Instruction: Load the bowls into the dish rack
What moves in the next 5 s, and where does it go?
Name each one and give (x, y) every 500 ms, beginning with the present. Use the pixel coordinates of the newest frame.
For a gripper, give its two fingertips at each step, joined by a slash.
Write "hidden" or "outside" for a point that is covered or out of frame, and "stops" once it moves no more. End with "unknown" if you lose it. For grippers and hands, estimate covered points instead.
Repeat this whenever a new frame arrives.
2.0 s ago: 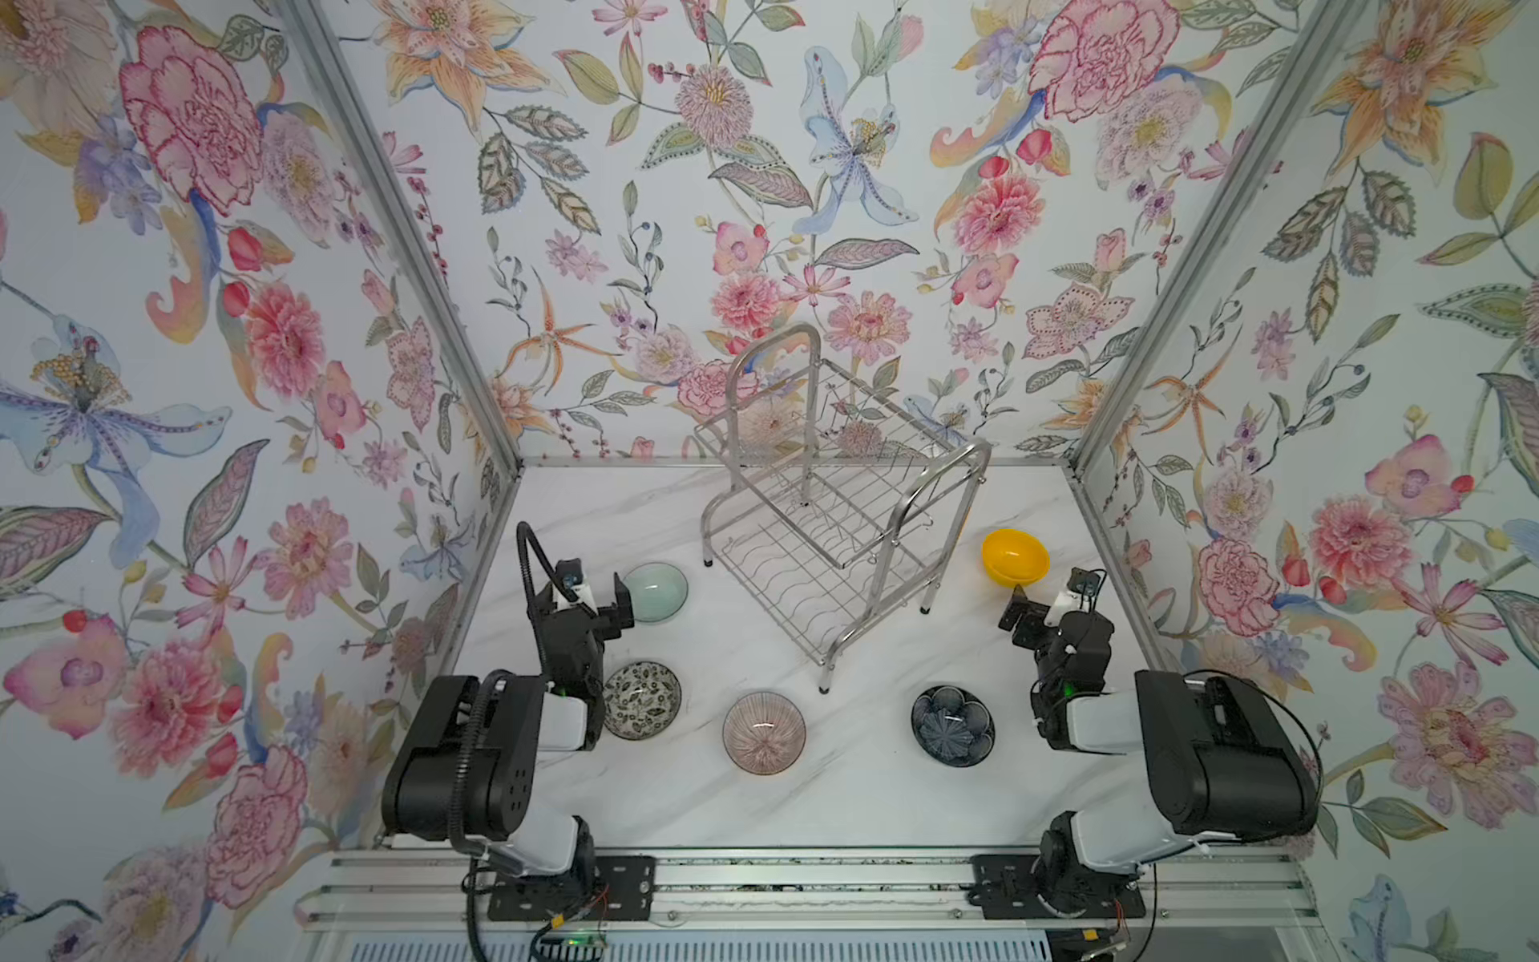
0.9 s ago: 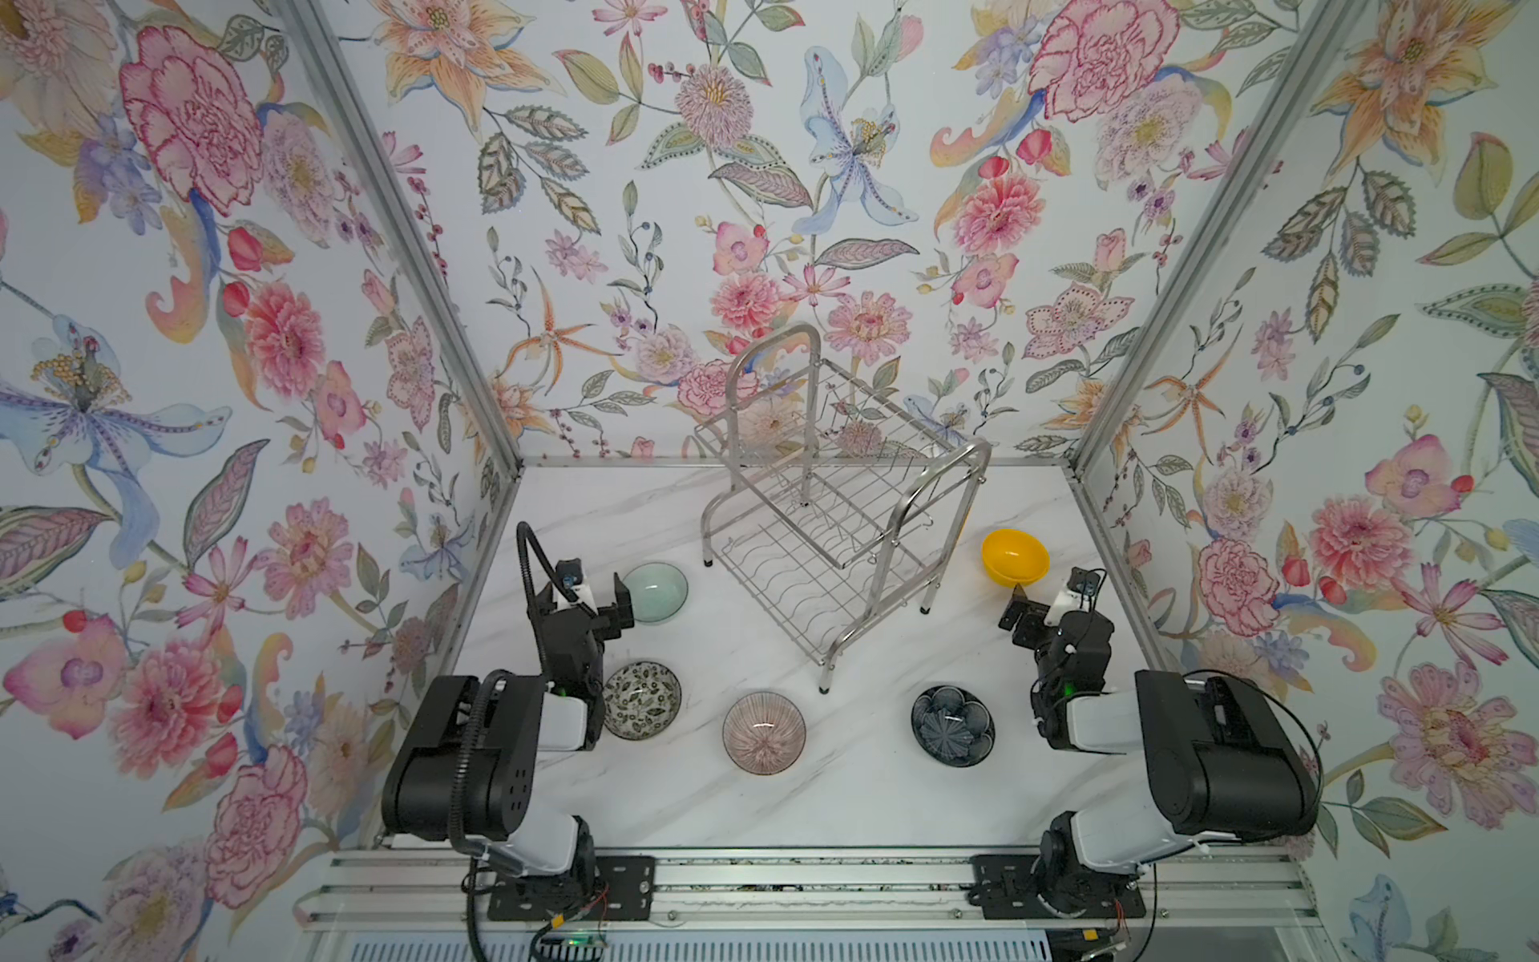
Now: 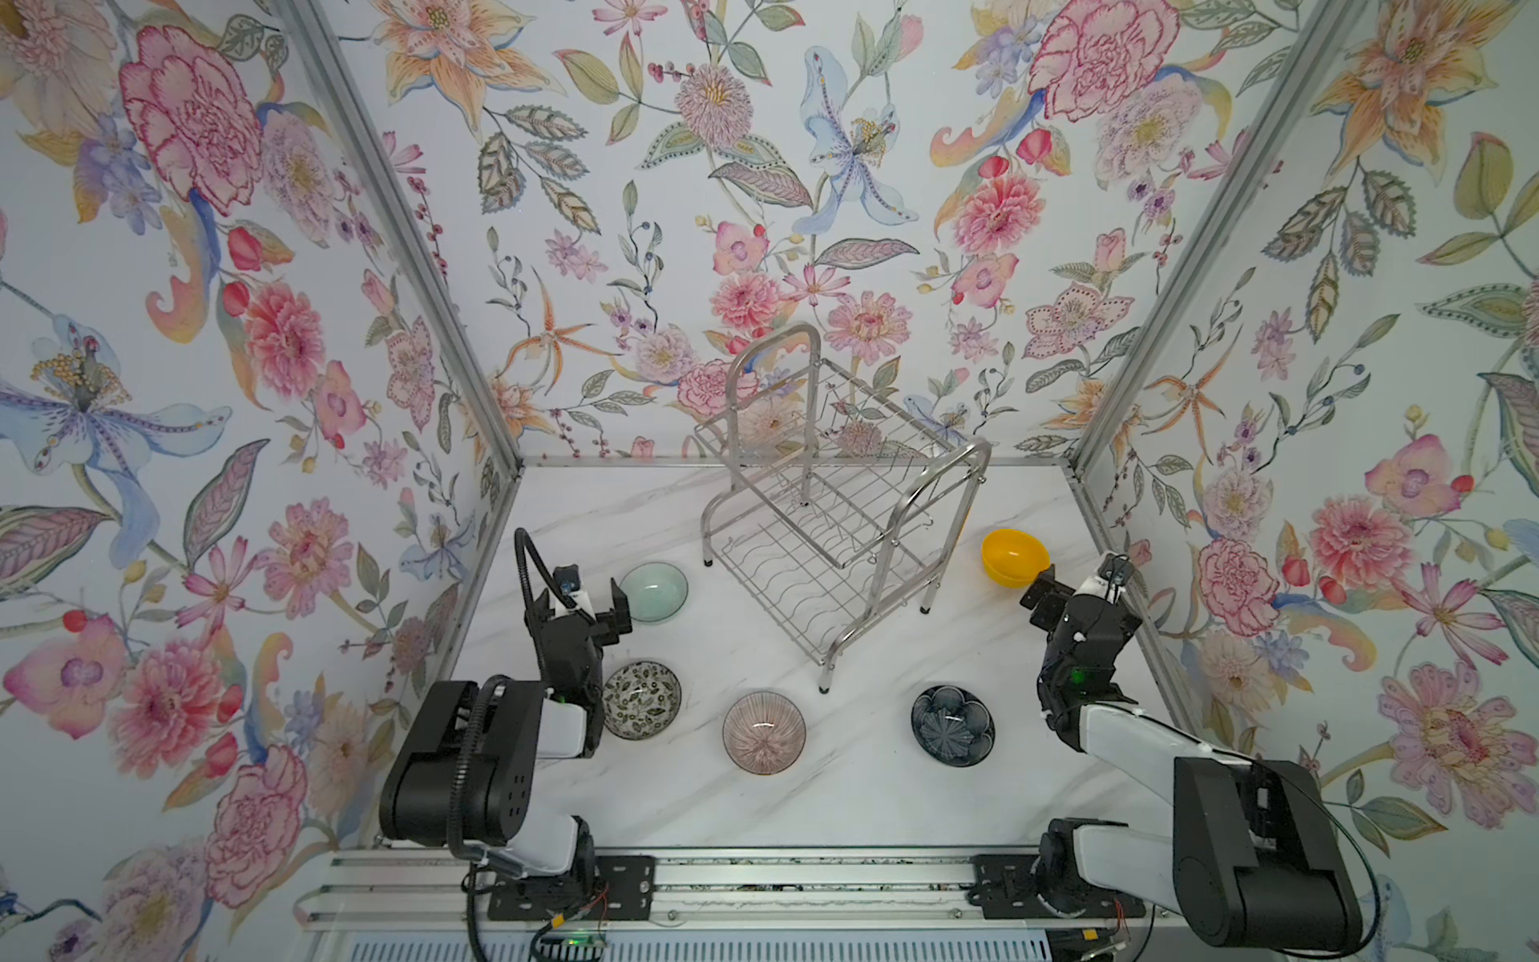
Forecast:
robot's left gripper: (548, 591)/(611, 582) (531, 579)/(596, 565) (534, 524)/(601, 514) (642, 502)/(695, 511) (701, 490)/(733, 502) (697, 465)/(717, 478) (704, 466)/(723, 480) (704, 464)/(722, 478) (719, 494)/(739, 508) stops
robot's right gripper: (1052, 569)/(1114, 598) (1054, 563)/(1114, 595) (1049, 559)/(1109, 590) (1010, 563)/(1068, 585) (970, 567)/(1023, 576) (931, 571)/(979, 570) (944, 563)/(991, 560) (958, 514)/(999, 515) (971, 525)/(1008, 529) (960, 543)/(998, 544) (964, 550)/(1004, 552)

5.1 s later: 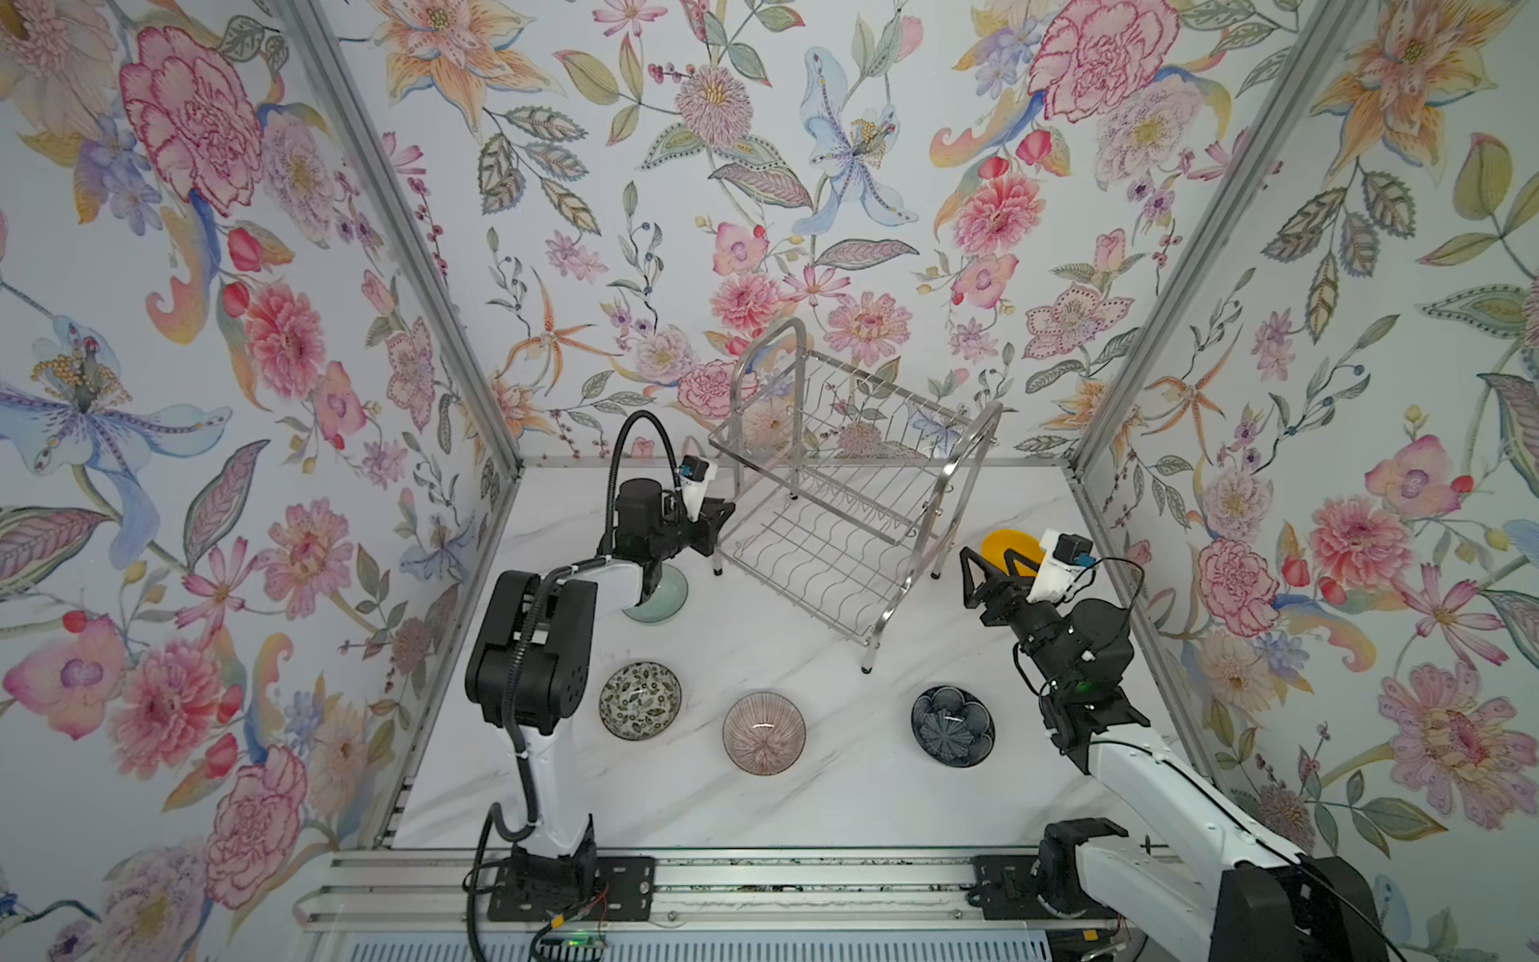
robot's left gripper: (726, 501)/(732, 505) (718, 519)/(726, 520) (729, 531)/(738, 531) (720, 536)/(729, 535) (701, 514)/(736, 508) (662, 522)/(713, 515) (691, 545)/(741, 561) (698, 554)/(743, 574) (686, 551)/(734, 569) (661, 540)/(715, 556) (613, 539)/(677, 545)
robot's right gripper: (964, 551)/(1004, 552) (964, 552)/(1005, 554) (981, 554)/(1020, 565) (978, 536)/(1017, 556) (974, 541)/(1010, 555) (974, 560)/(1006, 563) (978, 564)/(1008, 562) (978, 567)/(1000, 562) (978, 571)/(990, 568) (980, 567)/(984, 566) (1010, 535)/(1014, 535)

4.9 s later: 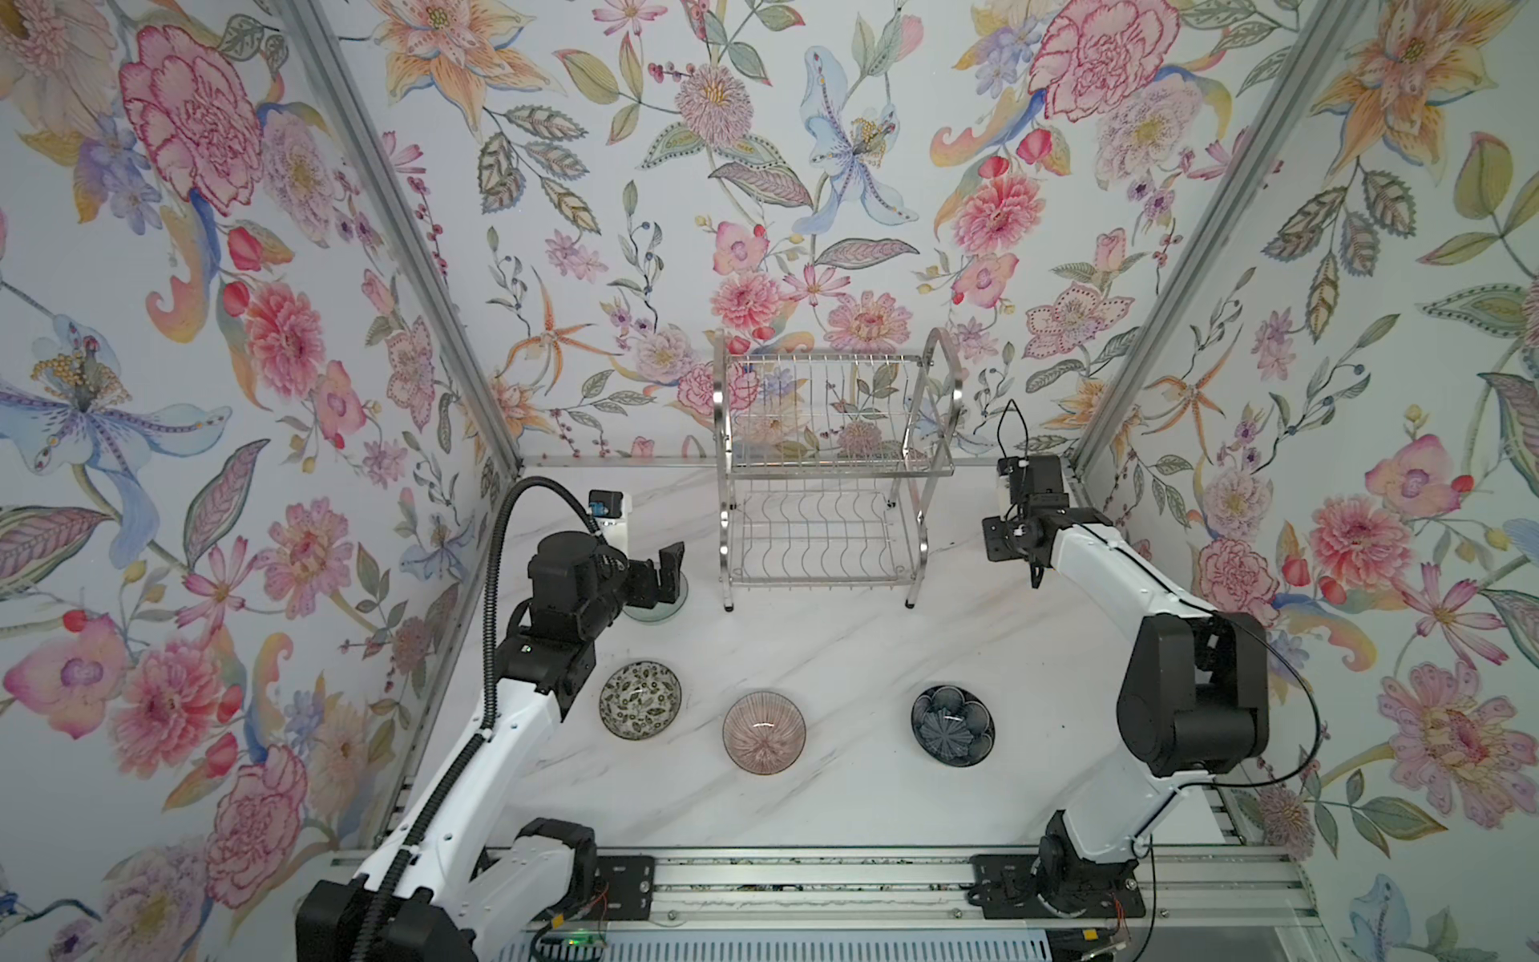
yellow bowl: hidden (1064, 551) (1004, 559) (946, 563) (896, 557) (858, 543) (846, 539) (840, 538) (828, 532) (812, 520) (795, 508)
robot's right gripper: (1007, 537)/(1011, 536) (1015, 546)/(1020, 546) (967, 566)/(972, 565) (899, 572)/(903, 570) (854, 571)/(858, 569) (821, 554)/(826, 553) (814, 541)/(818, 540) (817, 520)/(820, 520) (815, 510)/(817, 512) (805, 496)/(806, 498) (788, 482)/(789, 484)

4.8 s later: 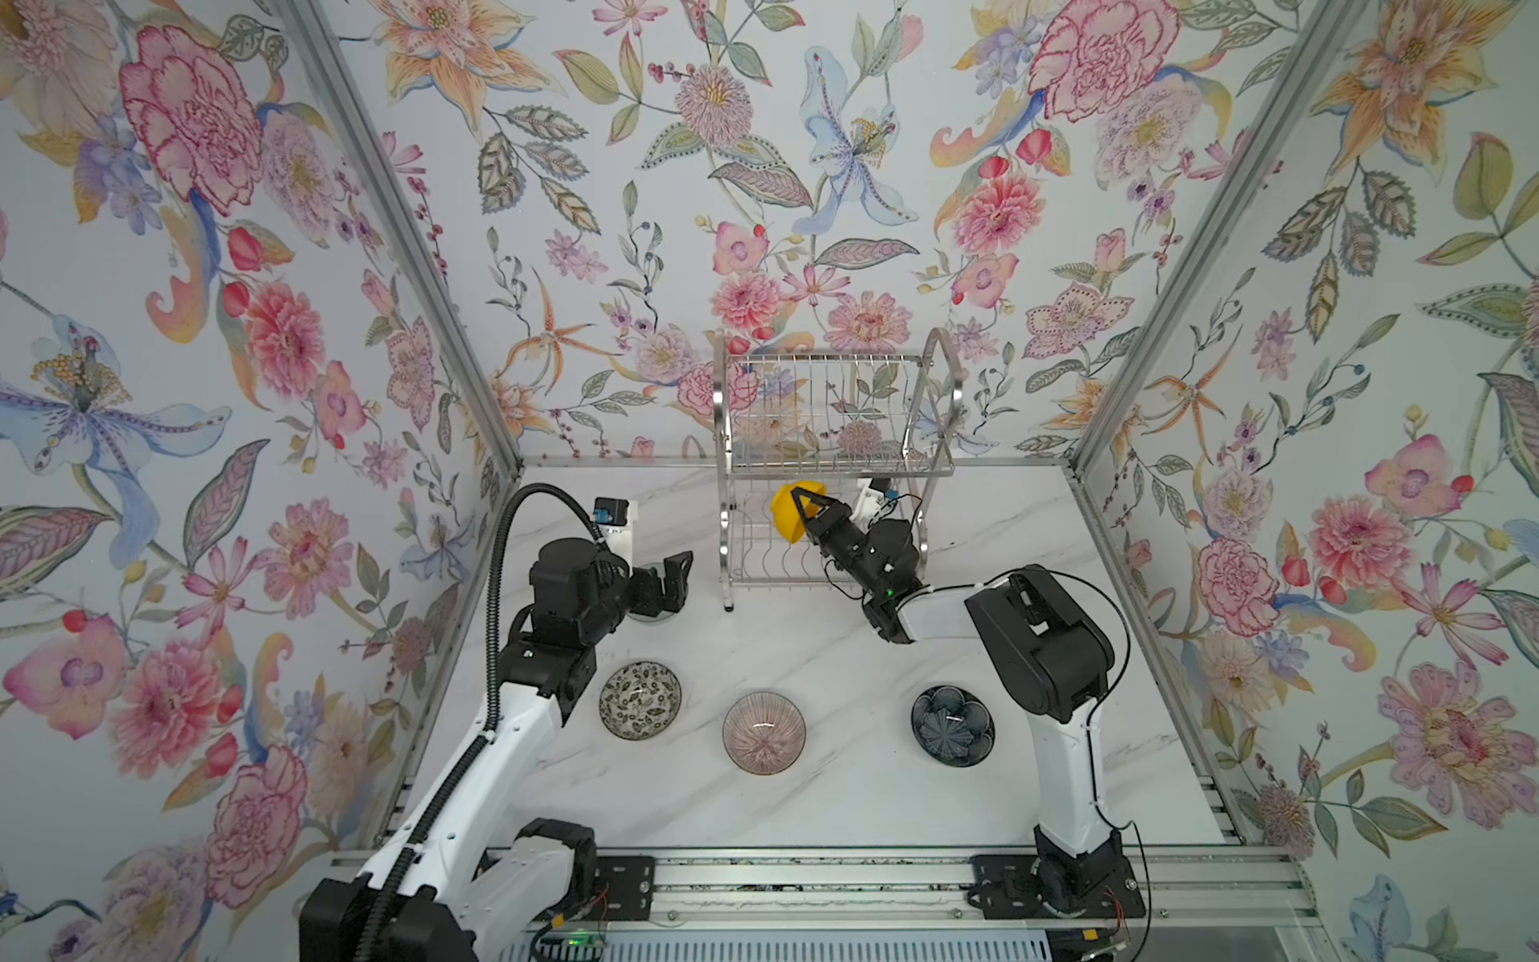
yellow bowl: (801, 512) (786, 501) (773, 495) (763, 492) stops
robot's right gripper: (794, 490)/(795, 492) (788, 481)/(788, 484) (772, 473)/(772, 475) (761, 463)/(761, 466) (755, 466)/(755, 468) stops

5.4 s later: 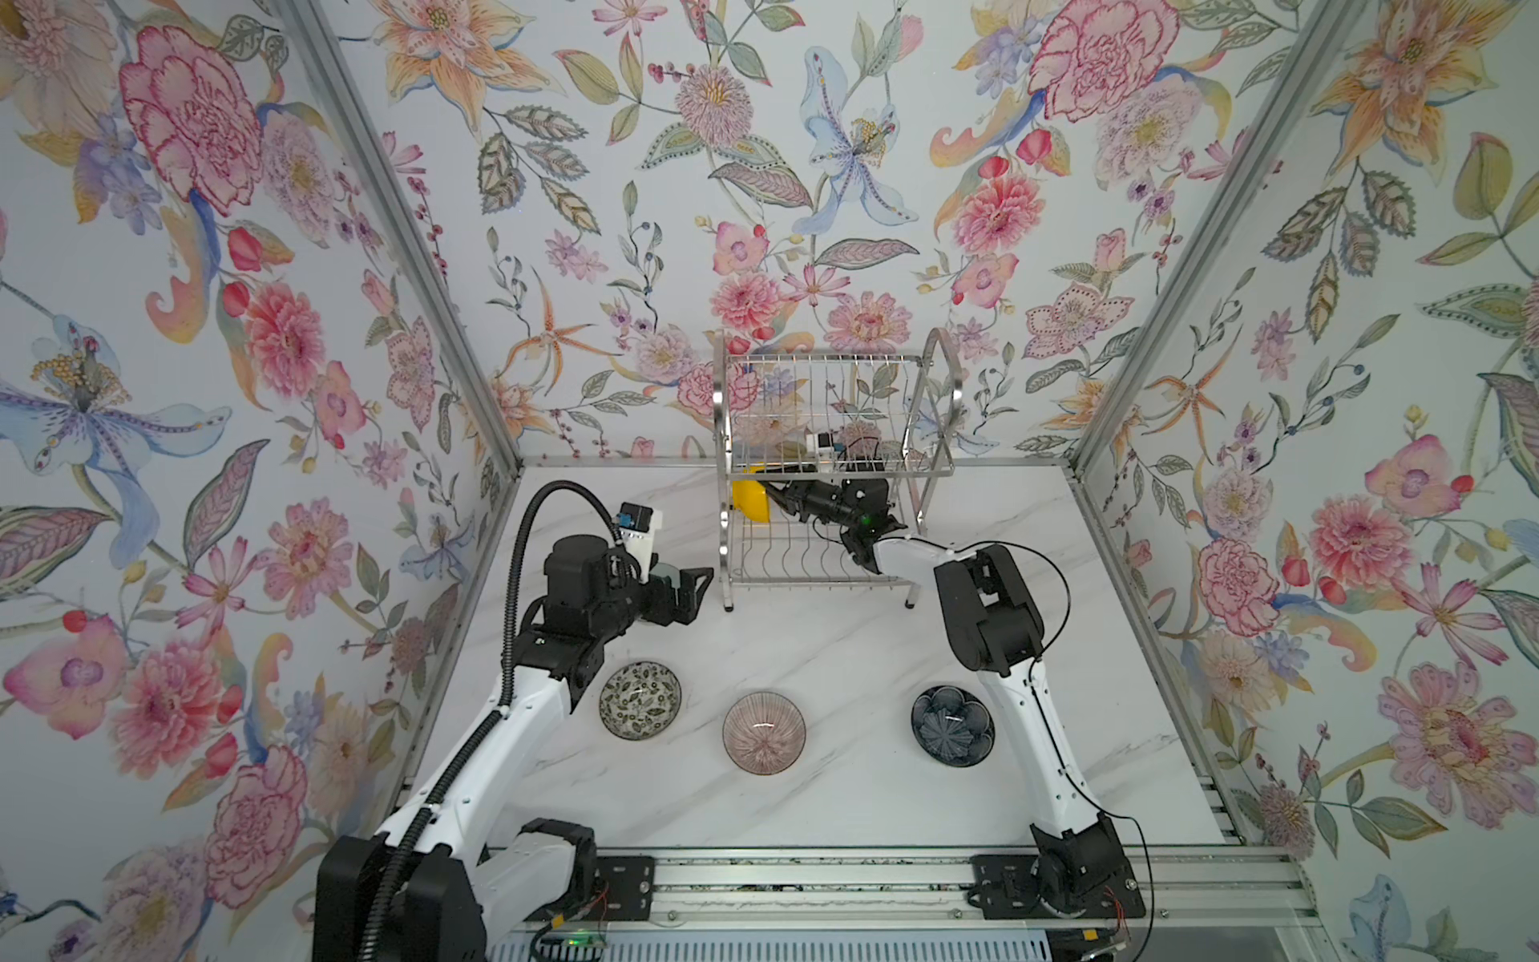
robot's left gripper: (658, 558)/(711, 572) (656, 557)/(711, 572) (655, 557)/(709, 571) (646, 555)/(703, 567) (641, 551)/(699, 563) (640, 551)/(698, 563) (642, 552)/(700, 564) (711, 577)/(759, 606) (728, 583)/(773, 620) (745, 600)/(781, 650) (753, 605)/(784, 664)
robot's right gripper: (755, 474)/(756, 479) (760, 480)/(762, 488) (776, 488)/(778, 496) (784, 502)/(787, 510) (788, 518)/(791, 525) (776, 565)/(785, 567) (804, 609)/(819, 606) (868, 644)/(887, 642) (907, 684)/(930, 690) (921, 703)/(945, 710) (918, 709)/(941, 716)

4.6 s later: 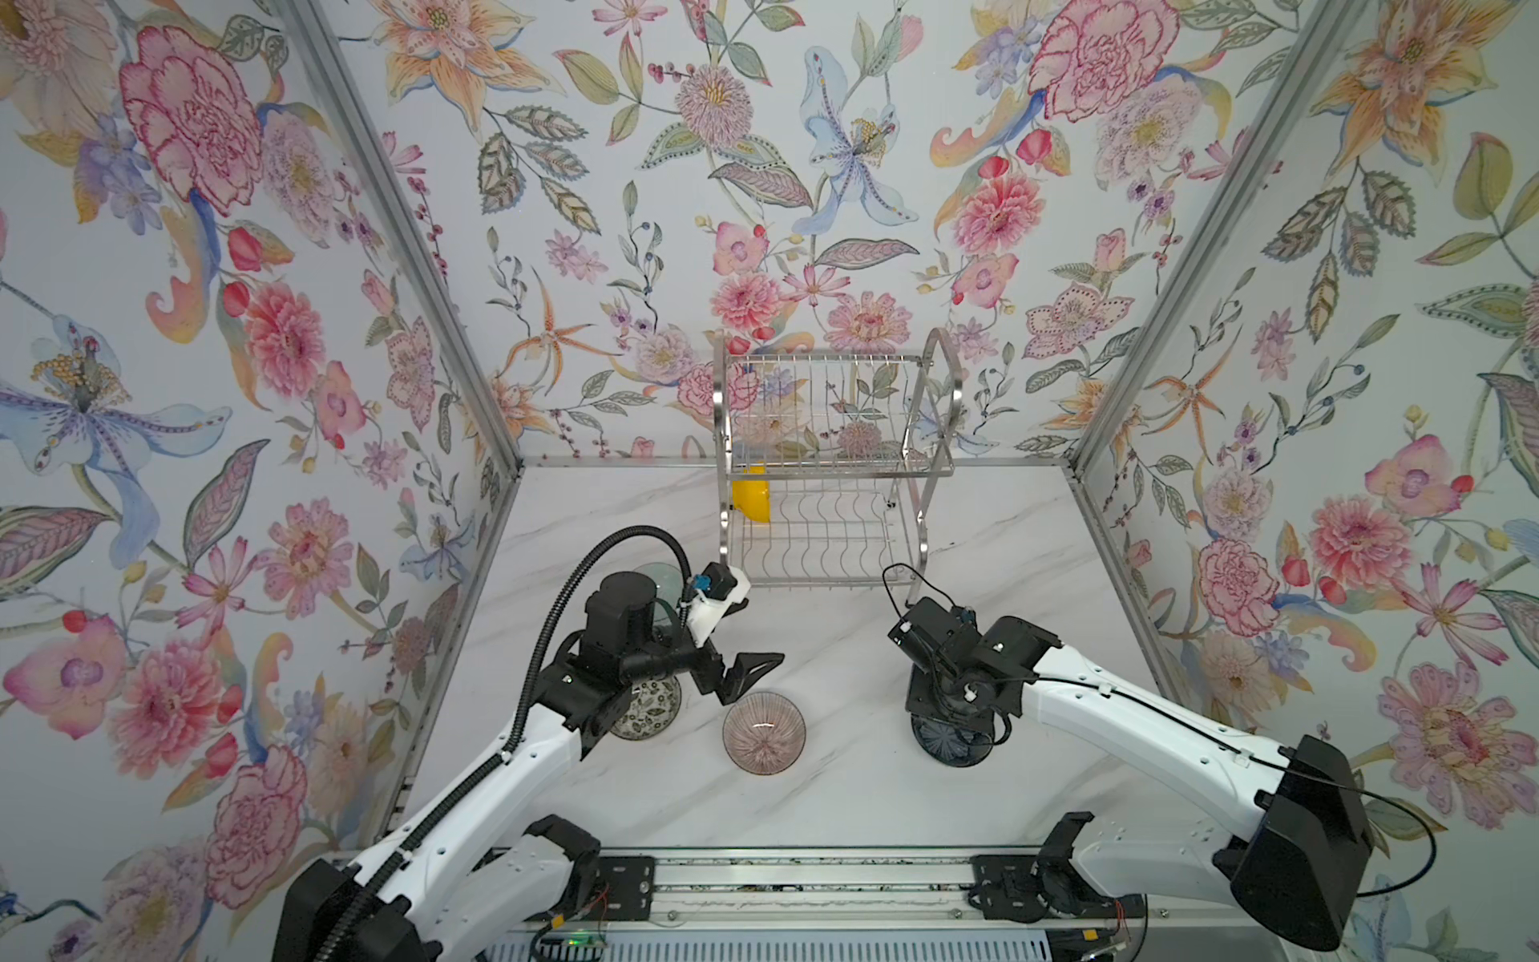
dark blue patterned bowl: (952, 724) (952, 724) (952, 724) (952, 724) (952, 724) (952, 724) (955, 724) (951, 709) (942, 683) (934, 657) hidden
robot's right gripper: (921, 704)/(945, 711) (916, 711)/(940, 718) (908, 714)/(931, 719) (900, 720)/(921, 723) (901, 725)/(920, 727) (904, 730)/(920, 731) (910, 728)/(919, 728) (915, 719)/(919, 719) (900, 679)/(903, 679) (889, 651)/(892, 651) (867, 626)/(870, 626)

